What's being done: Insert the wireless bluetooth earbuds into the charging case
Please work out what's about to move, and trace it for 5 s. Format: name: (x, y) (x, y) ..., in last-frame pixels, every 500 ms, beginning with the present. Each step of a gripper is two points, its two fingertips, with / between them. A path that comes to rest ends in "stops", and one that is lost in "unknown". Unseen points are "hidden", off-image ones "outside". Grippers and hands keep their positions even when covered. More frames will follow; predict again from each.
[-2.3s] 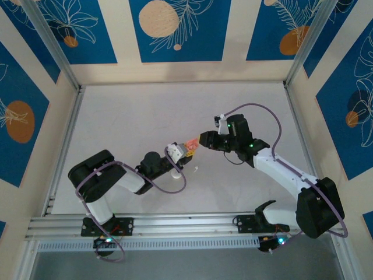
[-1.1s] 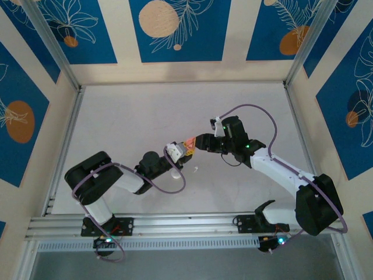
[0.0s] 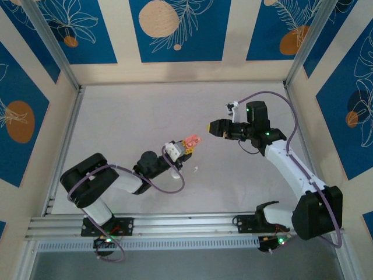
robot's right gripper: (207, 128)/(213, 129) (206, 129)/(210, 131) (202, 133)/(205, 135) (200, 137)/(203, 138) (199, 138)/(201, 139) (198, 141)/(200, 142) (197, 143)/(199, 144) (197, 143)/(202, 145) (201, 140)/(204, 142) (200, 139)/(201, 140) (198, 140)/(199, 141)

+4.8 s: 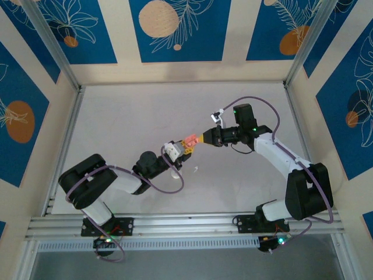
pink charging case: (191, 141) (190, 140) (190, 140) (189, 140) (190, 140) (190, 141) (191, 141) (191, 142) (194, 143) (197, 145) (199, 146)
pink earbud: (196, 140) (195, 140) (194, 139) (193, 139) (194, 140) (194, 140) (195, 141) (195, 141) (198, 144) (201, 147) (203, 148)
robot's left gripper: (191, 143)/(193, 146) (190, 143)/(193, 146) (190, 143)/(192, 146) (190, 143)/(192, 145) (191, 143)/(193, 146) (191, 143)/(193, 146) (191, 144)/(193, 147) (190, 144)/(193, 147) (193, 145)/(195, 149) (199, 149)/(200, 152) (199, 149)/(201, 153)
robot's right gripper: (199, 140)/(200, 140) (197, 141)/(197, 141) (195, 140)/(197, 141) (194, 140)/(195, 141) (196, 138)/(198, 139) (198, 137)/(201, 138) (196, 140)/(198, 140) (195, 141)/(197, 141) (206, 134)/(209, 132) (211, 148)/(213, 132) (205, 155)/(204, 139)

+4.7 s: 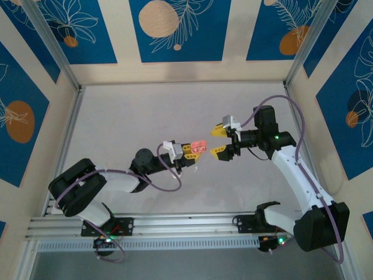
pink charging case: (199, 146) (199, 146) (200, 148) (200, 148) (201, 146) (204, 140) (208, 136) (213, 140) (217, 142) stops
robot's left gripper: (199, 149)/(200, 153) (200, 149)/(201, 153) (200, 149)/(201, 153) (200, 149)/(201, 153) (200, 147)/(202, 153) (180, 138)/(192, 149) (163, 141)/(178, 145) (162, 142)/(176, 144) (163, 147)/(178, 150) (169, 155)/(181, 160) (166, 161)/(177, 164)
robot's right gripper: (210, 151)/(210, 135) (203, 156)/(201, 141) (211, 152)/(210, 138) (206, 153)/(205, 142) (204, 149)/(204, 148) (208, 140)/(208, 139) (212, 137)/(213, 137) (217, 140)/(218, 140) (218, 141)/(222, 142) (222, 138)/(229, 139) (218, 129)/(226, 130)

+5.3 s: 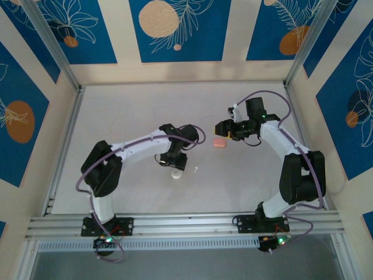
white round charging case: (177, 173) (177, 173) (177, 174) (178, 174) hidden hidden hidden hidden hidden hidden (192, 159)
robot's left gripper: (169, 165)/(179, 168) (172, 169)/(183, 172) (172, 170)/(183, 174) (174, 171)/(185, 175) (175, 172)/(183, 175) (178, 164)/(186, 166) (185, 157)/(189, 164) (188, 155)/(192, 163) (192, 156)/(195, 164) (190, 154)/(194, 164) (178, 140)/(188, 160)
robot's right gripper: (214, 132)/(221, 135) (210, 132)/(217, 135) (208, 134)/(215, 136) (207, 134)/(214, 136) (208, 134)/(215, 136) (211, 139)/(218, 140) (209, 148)/(212, 151) (198, 158)/(201, 160) (193, 159)/(197, 161) (192, 160)/(193, 161) (198, 156)/(199, 155)

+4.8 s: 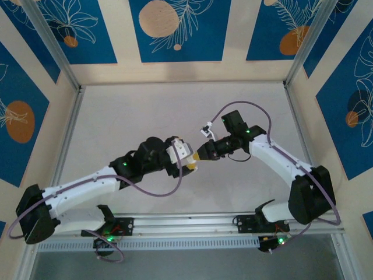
white round charging case: (192, 159) (193, 159) (194, 162) (192, 164) (194, 163) (197, 156) (199, 149) (200, 152) (200, 155) (197, 160) (194, 161)
robot's left gripper: (184, 144)/(193, 163) (180, 144)/(185, 164) (187, 151)/(186, 168) (190, 160)/(189, 168) (190, 160)/(190, 164) (196, 149)/(196, 154) (196, 146)/(197, 150) (197, 147)/(197, 152) (191, 146)/(192, 162) (189, 157)/(188, 170) (191, 158)/(191, 168)
robot's right gripper: (195, 158)/(196, 158) (200, 154)/(200, 153) (199, 165)/(199, 162) (197, 167)/(197, 164) (201, 164)/(201, 156) (206, 159)/(207, 145) (203, 157)/(203, 147) (202, 154)/(202, 148) (204, 153)/(204, 149) (201, 164)/(200, 160) (197, 162)/(196, 158)

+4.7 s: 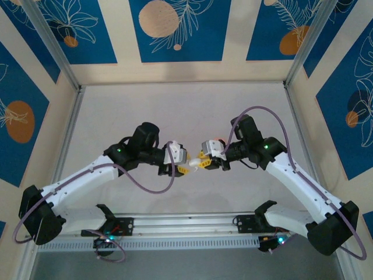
white round charging case: (195, 163) (194, 160) (193, 159) (188, 158) (182, 157) (178, 153) (172, 152) (169, 153) (167, 155) stops
robot's left gripper: (190, 160)/(189, 171) (192, 158)/(191, 166) (191, 160)/(191, 164) (190, 163)/(190, 167) (182, 159)/(183, 163) (178, 155)/(179, 158) (173, 154)/(175, 158) (167, 156)/(169, 159) stops
robot's right gripper: (199, 164)/(198, 160) (196, 162)/(195, 158) (195, 163)/(194, 153) (200, 150)/(200, 140) (201, 141)/(204, 134) (201, 153)/(207, 155) (196, 162)/(203, 164) (191, 164)/(198, 166) (188, 163)/(195, 164) (195, 164)/(202, 164) (192, 169)/(200, 168)

